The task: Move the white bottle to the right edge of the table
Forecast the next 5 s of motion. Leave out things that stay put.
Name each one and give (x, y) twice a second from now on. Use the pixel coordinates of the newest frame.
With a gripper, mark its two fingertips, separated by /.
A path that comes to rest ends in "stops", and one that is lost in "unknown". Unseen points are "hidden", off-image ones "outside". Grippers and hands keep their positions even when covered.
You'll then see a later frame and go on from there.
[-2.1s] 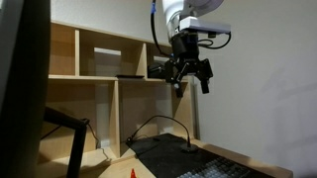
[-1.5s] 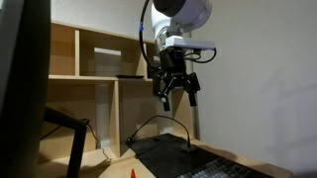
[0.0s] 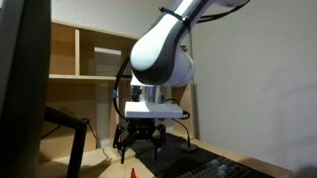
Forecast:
white bottle with red nozzle: (133, 175) (133, 175) (133, 175) (133, 175) (133, 175) (133, 175) (135, 175) (138, 173) (138, 156) (159, 136) (184, 119)
gripper: (152, 159)/(123, 161) (146, 169)/(116, 171) outside outside (154, 176)/outside outside outside outside (143, 142)/(135, 142) (159, 110)/(152, 109) (192, 108)/(186, 107)

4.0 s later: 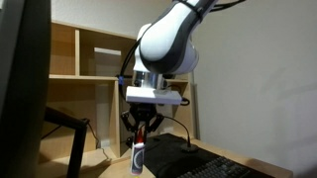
white bottle with red nozzle: (138, 156) (159, 136) (184, 119) (206, 119) (220, 122) (234, 125) (233, 128) (227, 128) (218, 127) (215, 132) (214, 138)
gripper: (143, 142)/(135, 142) (159, 110)/(152, 109) (192, 108)/(186, 107) (200, 108)/(194, 107) (229, 112)/(224, 111) (236, 116)/(231, 115) (236, 122)/(233, 121) (229, 121)/(226, 120) (217, 119)/(215, 117) (214, 124)/(211, 123) (215, 130)/(212, 129)

